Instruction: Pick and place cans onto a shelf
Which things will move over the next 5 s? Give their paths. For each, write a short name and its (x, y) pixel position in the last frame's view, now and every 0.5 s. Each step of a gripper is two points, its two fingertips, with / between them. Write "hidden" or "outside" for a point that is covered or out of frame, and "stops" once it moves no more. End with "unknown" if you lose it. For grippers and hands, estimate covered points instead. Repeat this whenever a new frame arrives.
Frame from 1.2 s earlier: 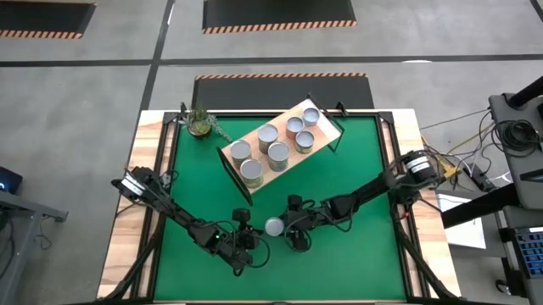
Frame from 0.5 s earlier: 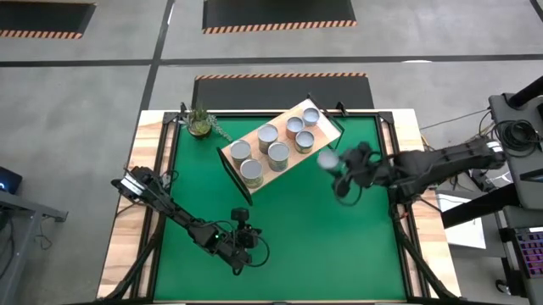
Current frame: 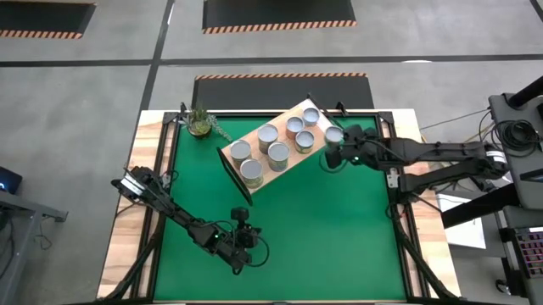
robot's left gripper: (260, 228)/(260, 228) (259, 228)/(259, 228) (259, 228)/(259, 228) (259, 228)/(259, 228) (259, 228)/(259, 228) (247, 232)/(247, 232) (237, 244)/(237, 244) (226, 211)/(226, 211) (220, 201)/(220, 201) (217, 199)/(217, 199) (218, 194)/(218, 194)
robot's right gripper: (330, 143)/(341, 137) (323, 141)/(334, 135) (321, 139)/(332, 133) (321, 140)/(333, 133) (321, 141)/(335, 132) (323, 153)/(331, 141) (325, 197)/(325, 182) (330, 190)/(331, 176) (340, 186)/(341, 172) (345, 185)/(347, 171) (346, 180)/(349, 166)

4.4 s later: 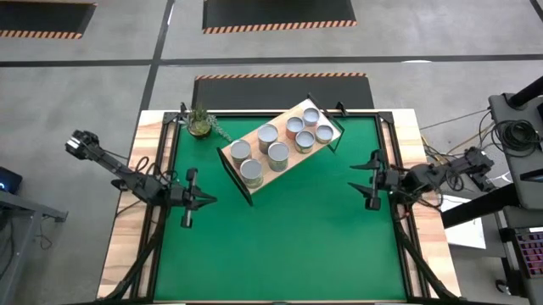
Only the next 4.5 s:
robot's right gripper: (344, 185)/(346, 171) (346, 181)/(349, 167) (347, 169)/(352, 157) (347, 169)/(352, 157) (343, 183)/(344, 170) stops

